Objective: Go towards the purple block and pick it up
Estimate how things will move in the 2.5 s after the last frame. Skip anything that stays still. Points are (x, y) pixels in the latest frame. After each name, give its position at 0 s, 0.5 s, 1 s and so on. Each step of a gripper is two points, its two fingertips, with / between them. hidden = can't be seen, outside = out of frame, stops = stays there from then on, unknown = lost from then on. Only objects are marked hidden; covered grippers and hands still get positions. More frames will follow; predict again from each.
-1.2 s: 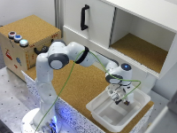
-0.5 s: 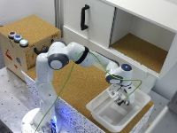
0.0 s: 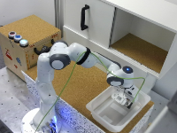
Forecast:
gripper: (131, 102)/(122, 96) (133, 104)/(123, 98) (135, 101)/(125, 96) (133, 102)/(126, 98) (131, 102)/(127, 100) (130, 96)/(126, 94)

